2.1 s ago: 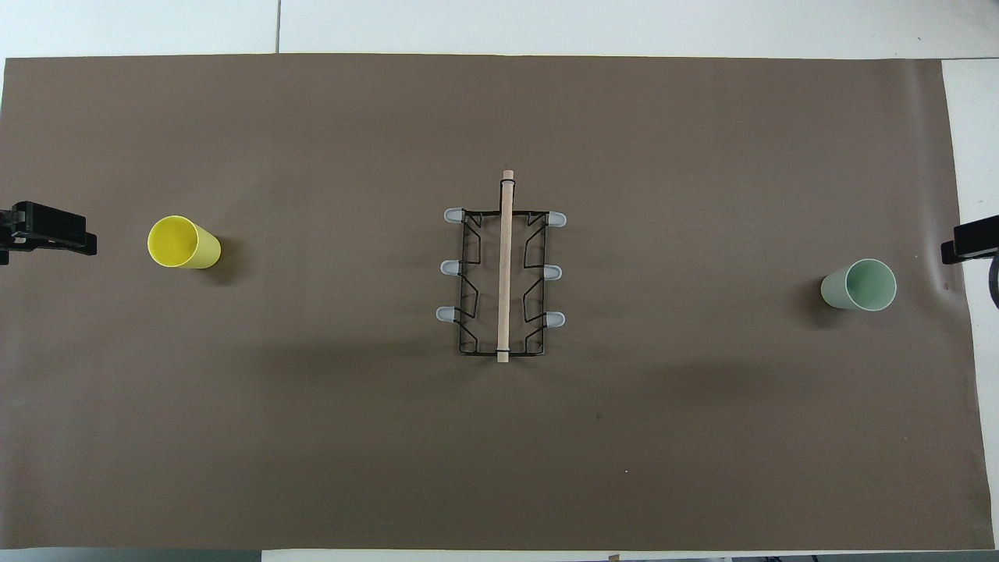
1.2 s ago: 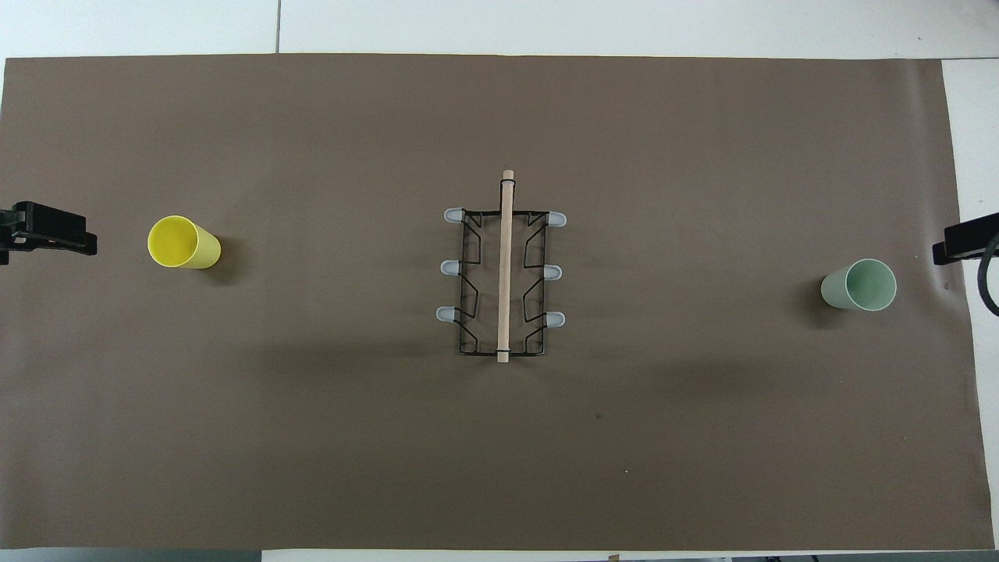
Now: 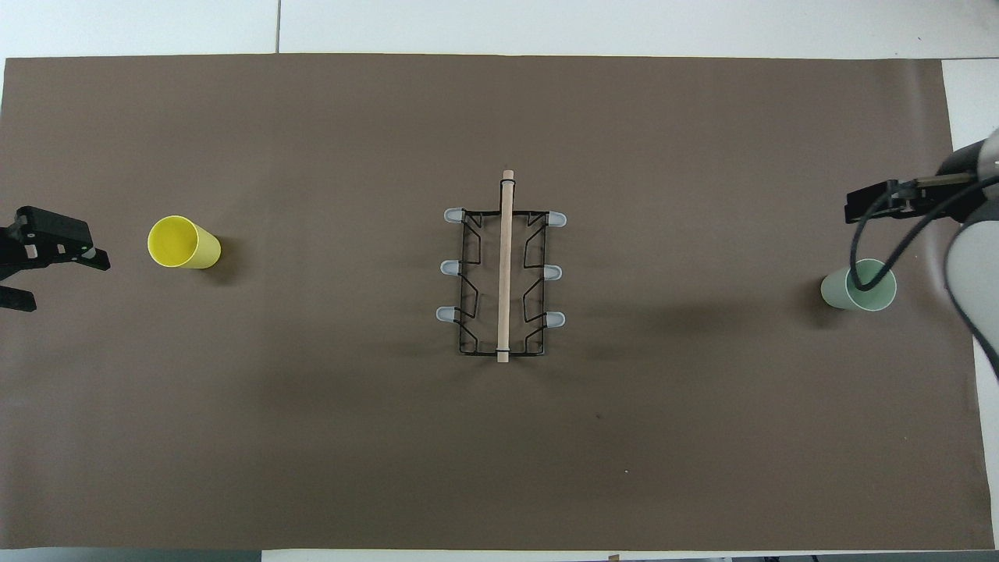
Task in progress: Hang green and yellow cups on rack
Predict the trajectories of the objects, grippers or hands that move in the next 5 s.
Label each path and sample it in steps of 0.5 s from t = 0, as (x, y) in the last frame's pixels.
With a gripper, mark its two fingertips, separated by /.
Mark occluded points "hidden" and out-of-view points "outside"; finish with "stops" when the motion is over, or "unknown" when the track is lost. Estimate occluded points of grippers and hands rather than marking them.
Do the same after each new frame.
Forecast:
yellow cup: (184, 244) (184, 244) (184, 244) (184, 244) (184, 244) (185, 242) (186, 237) (184, 224) (183, 202) (266, 227) (333, 252)
robot's left gripper: (97, 262)/(29, 300) (110, 245)/(78, 313) (103, 198)/(112, 261) (119, 218)/(142, 267) (153, 237)/(177, 282) (175, 230)/(203, 273) (187, 226)/(215, 266) (187, 213)/(209, 243) (187, 181)/(207, 221) (267, 197)/(268, 243) (331, 212)/(316, 257)
robot's right gripper: (933, 210)/(854, 213) (849, 220)/(779, 244) (831, 228)/(783, 275) (810, 222)/(798, 280) (785, 231)/(781, 286) (800, 233)/(802, 287) (828, 238)/(824, 292) (838, 241)/(832, 296) (850, 246)/(844, 300) (862, 257)/(856, 312) (869, 266)/(865, 306)

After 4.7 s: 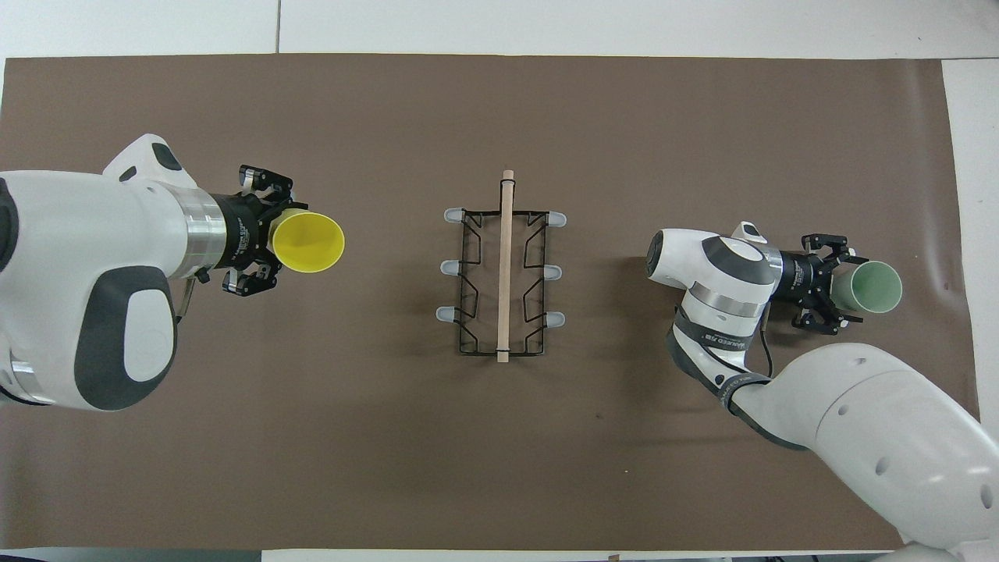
yellow cup: (306, 240) (356, 263) (357, 283) (382, 287) (408, 297) (430, 307) (443, 317) stops
green cup: (866, 287) (877, 285) (909, 269) (892, 268) (862, 251) (835, 252) (797, 241) (725, 271) (659, 296) (608, 299) (571, 292)
robot's left gripper: (298, 205)/(291, 251) (342, 218)/(323, 262) (360, 248)/(339, 290) (382, 259)/(359, 299) (408, 270)/(385, 310) (432, 279)/(408, 318) (446, 289)/(420, 337) (436, 279)/(396, 339) (334, 249)/(272, 291) (261, 251)/(191, 286) (202, 245)/(129, 273)
robot's right gripper: (866, 261)/(860, 314) (876, 262)/(870, 302) (911, 242)/(881, 278) (907, 254)/(867, 278) (876, 239)/(844, 265) (839, 239)/(817, 263) (797, 222)/(787, 250) (727, 233)/(728, 263) (641, 282)/(647, 318) (605, 274)/(606, 315) (560, 269)/(552, 307)

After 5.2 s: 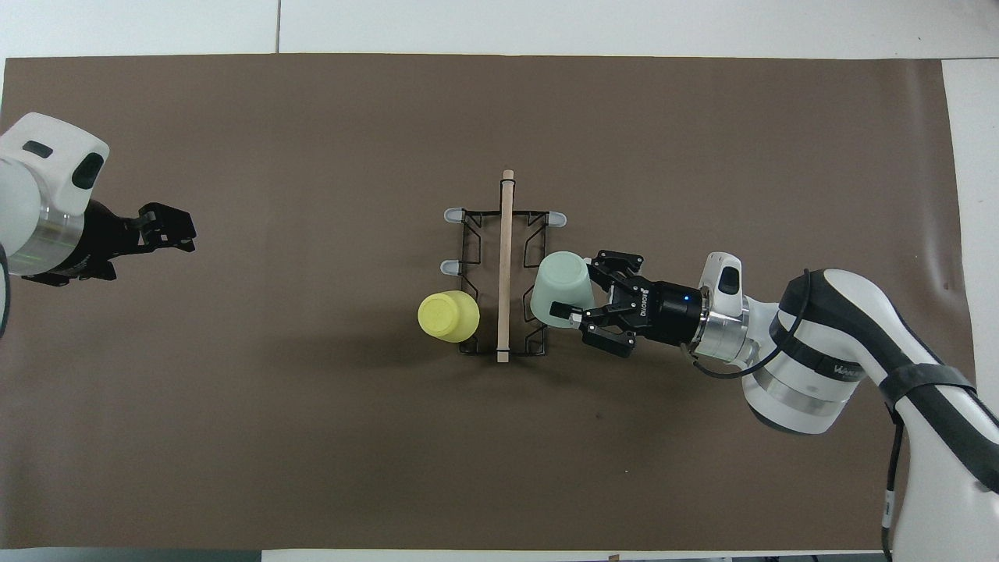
green cup: (562, 290) (549, 300) (553, 305) (556, 320) stops
robot's left gripper: (183, 242)/(109, 269) (115, 251)/(31, 270) (85, 264)/outside (94, 268)/(4, 282) stops
robot's right gripper: (561, 267)/(553, 306) (548, 277)/(539, 316) (551, 280)/(542, 321) (555, 298)/(545, 337) (553, 298)/(544, 337) (573, 287)/(560, 340) (658, 291)/(652, 344) (766, 263)/(761, 311) (836, 225)/(803, 255) (909, 233)/(843, 247) (979, 281)/(897, 279)

